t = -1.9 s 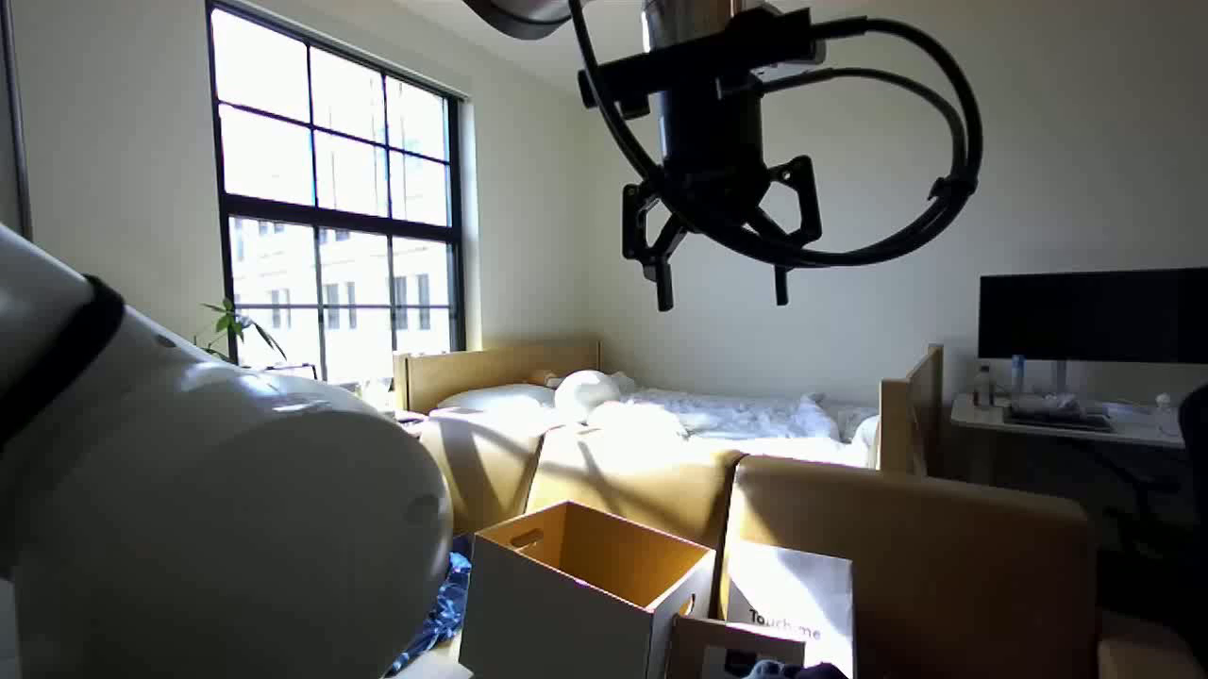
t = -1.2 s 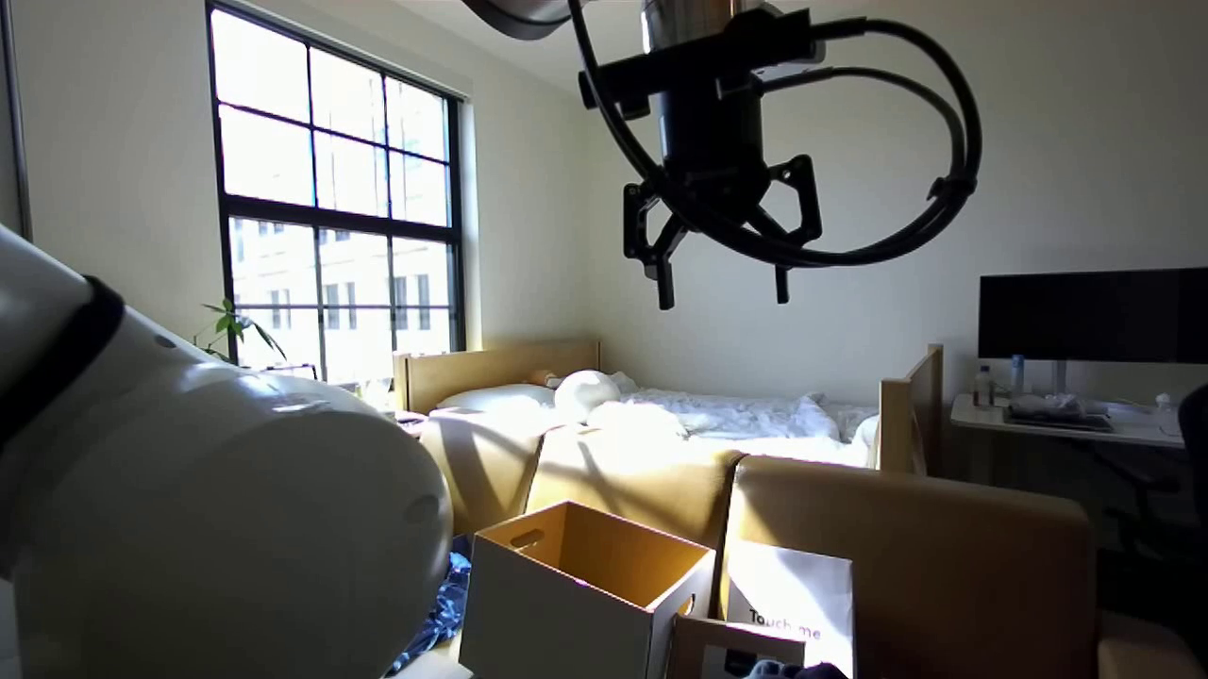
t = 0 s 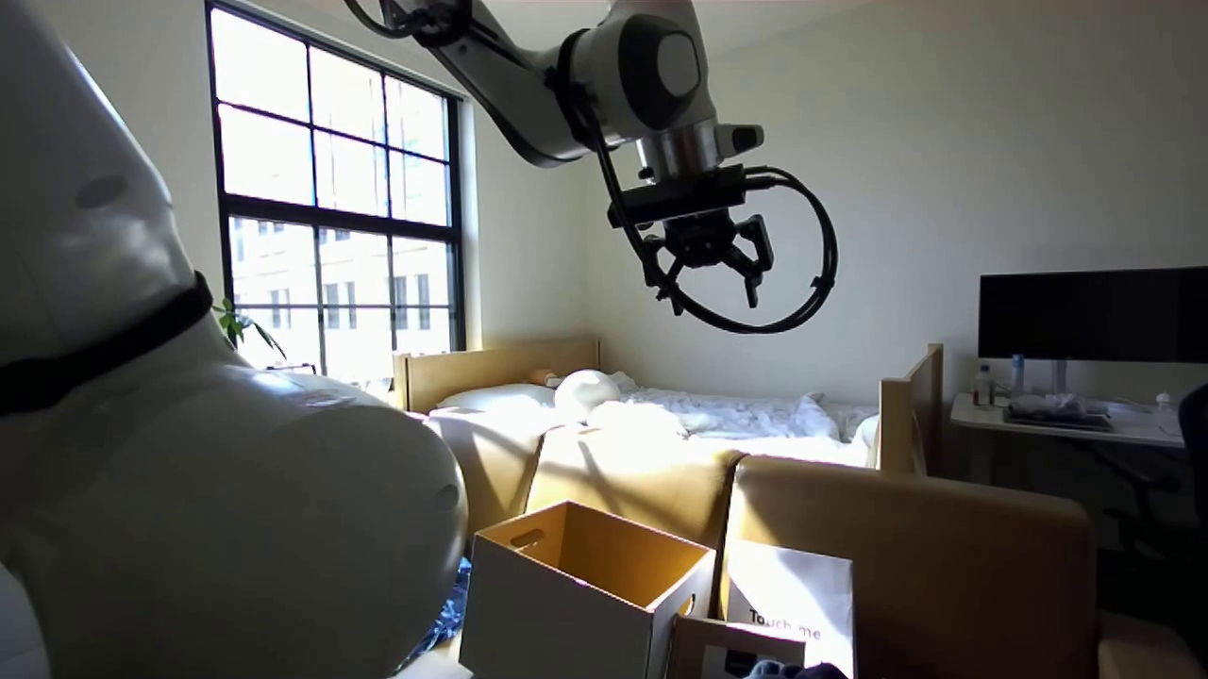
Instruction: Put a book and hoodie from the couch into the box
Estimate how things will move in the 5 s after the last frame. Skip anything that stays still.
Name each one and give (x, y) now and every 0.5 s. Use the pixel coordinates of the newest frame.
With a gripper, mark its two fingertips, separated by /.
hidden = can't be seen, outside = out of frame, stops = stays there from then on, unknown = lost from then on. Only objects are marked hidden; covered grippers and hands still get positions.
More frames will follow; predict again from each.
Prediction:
gripper: (752, 306)/(684, 314) (788, 323)/(717, 330) (790, 373)/(728, 374) (758, 431)/(705, 415) (752, 474)/(710, 444) (758, 557)/(726, 519) (740, 566)/(711, 527) (739, 635)/(723, 591) (711, 638)/(712, 604) (692, 652)/(694, 630) (731, 653)/(729, 637)

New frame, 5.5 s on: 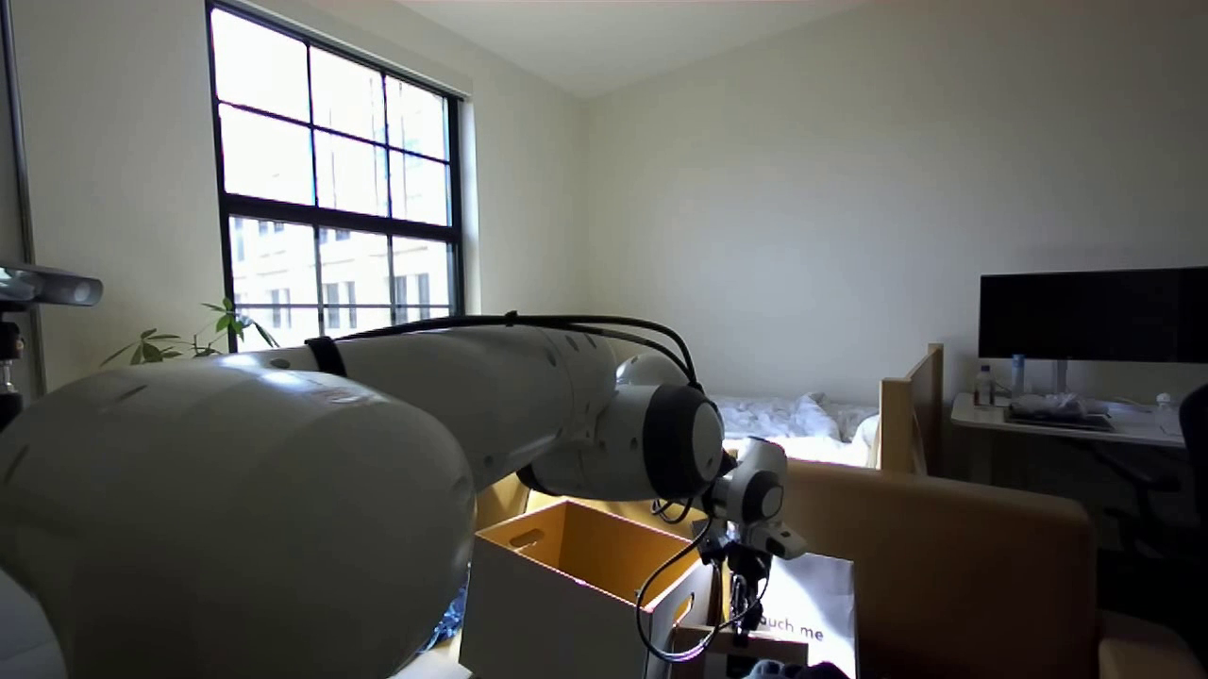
brown book with white label: (740, 675) (755, 654) (750, 606) (745, 549) (719, 503) (654, 461) (595, 455) (629, 569) (646, 613) stops
gripper: (742, 646)/(739, 637) (762, 630)/(755, 621) (760, 570)/(753, 563) (751, 516)/(746, 507) (724, 467)/(717, 460) (659, 419)/(649, 415) (594, 368)/(581, 367) (634, 342)/(602, 341) (670, 385)/(628, 378) (753, 462)/(707, 444) (836, 497)/(789, 467)

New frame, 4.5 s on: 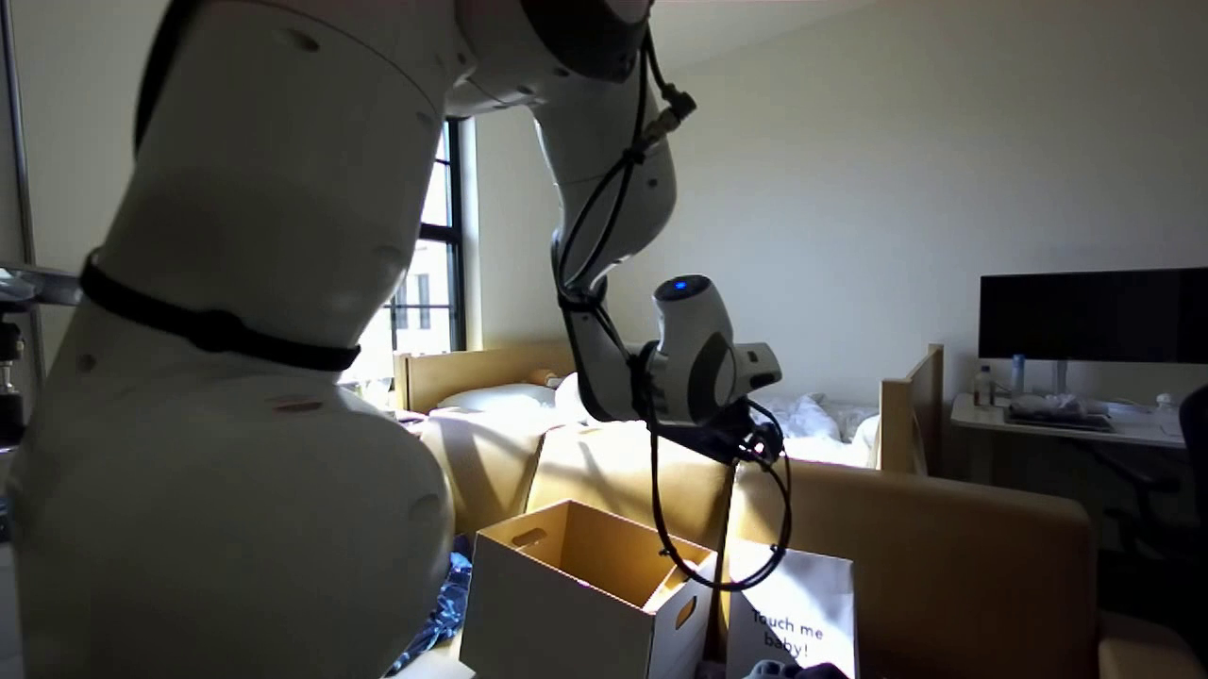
gripper: (763, 466)/(716, 447) (834, 496)/(787, 466) (859, 471)/(813, 439) (890, 517)/(857, 472) (906, 525)/(871, 476) (872, 566)/(855, 509) (870, 567)/(853, 510) (861, 575)/(837, 524) (846, 600)/(822, 551) (863, 614)/(834, 566) (871, 657)/(826, 618)

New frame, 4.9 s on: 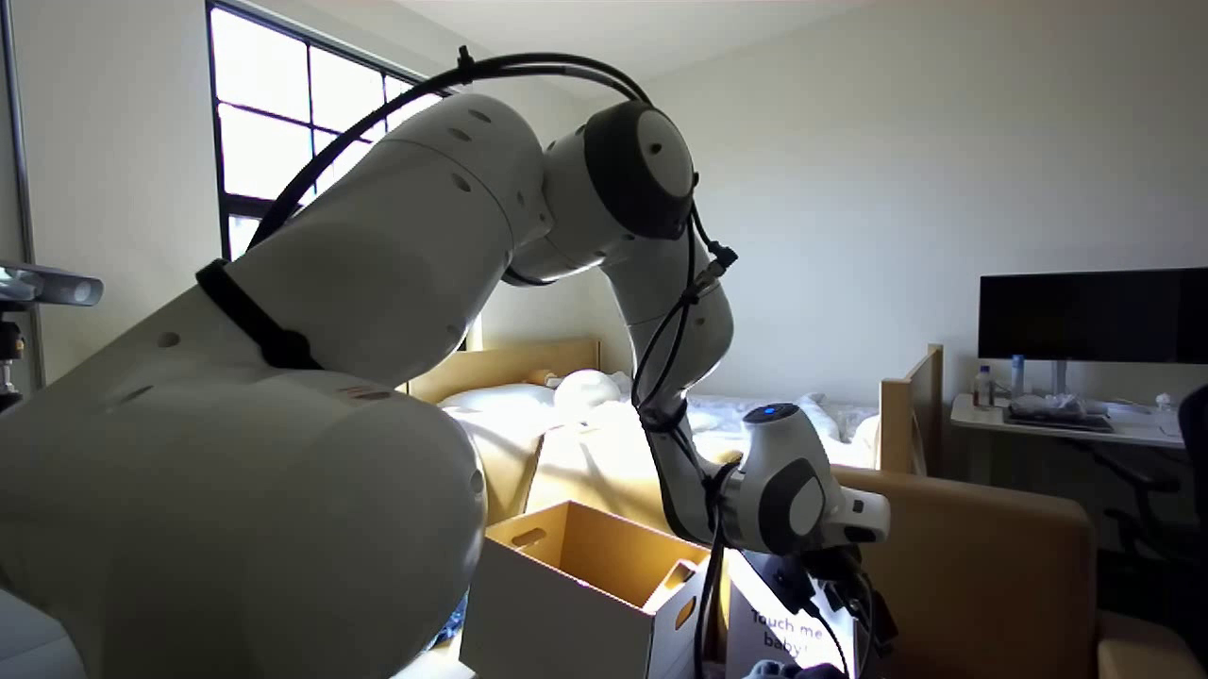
dark navy hoodie: (800, 675) (800, 675) (800, 675) (802, 675) (803, 674) (804, 672) (827, 645) (834, 627) (829, 626) (806, 622) (779, 609)
gripper: (883, 651)/(841, 609) outside/(770, 652) outside outside outside (790, 665)/(790, 665) (841, 570)/(841, 570) (860, 507)/(860, 507) (842, 549)/(842, 549) (775, 549)/(775, 549) (749, 507)/(749, 507)

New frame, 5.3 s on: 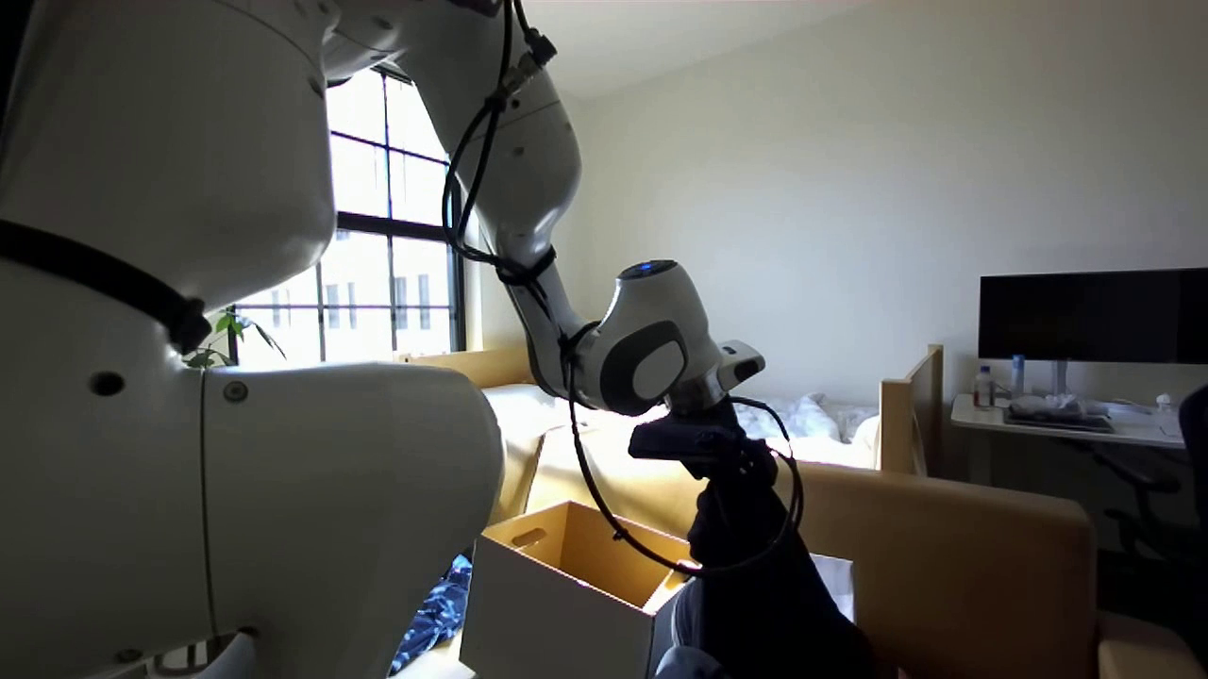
dark navy hoodie: (764, 604) (764, 605) (747, 586) (735, 548) (730, 526) (690, 466) (646, 436) (613, 439) (603, 488) (571, 511) (577, 522)
gripper: (736, 493)/(736, 493) (739, 499)/(739, 499) (733, 466)/(733, 466) (693, 384)/(693, 384) (686, 357)/(686, 357) (669, 299)/(669, 299) (598, 220)/(598, 220) (608, 281)/(608, 281) (574, 359)/(574, 359) (541, 403)/(541, 403) (577, 428)/(577, 428)

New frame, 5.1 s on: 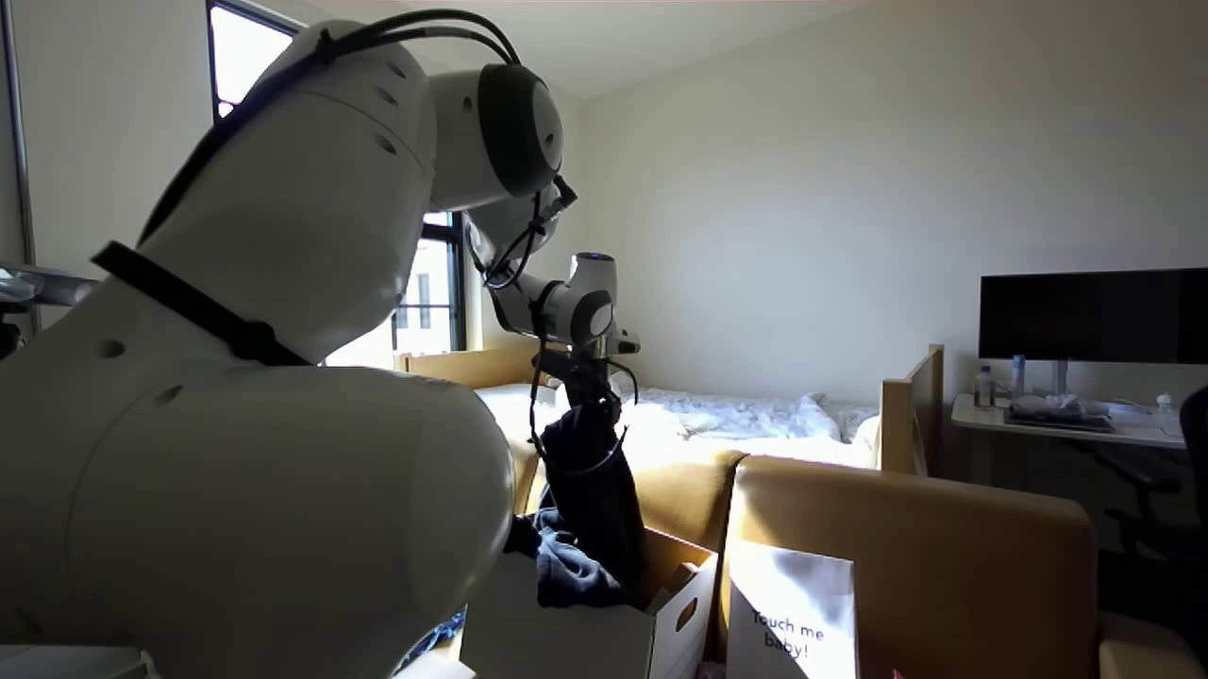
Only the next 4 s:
dark navy hoodie: (581, 524) (591, 531) (601, 538) (604, 550) (606, 562) (608, 572) stops
gripper: (591, 428)/(591, 428) (601, 432)/(601, 432) (623, 449)/(623, 449) (609, 511)/(609, 511) (601, 543)/(601, 543) (597, 564)/(594, 562) (600, 543)/(585, 532) (604, 490)/(573, 483) (652, 427)/(621, 421)

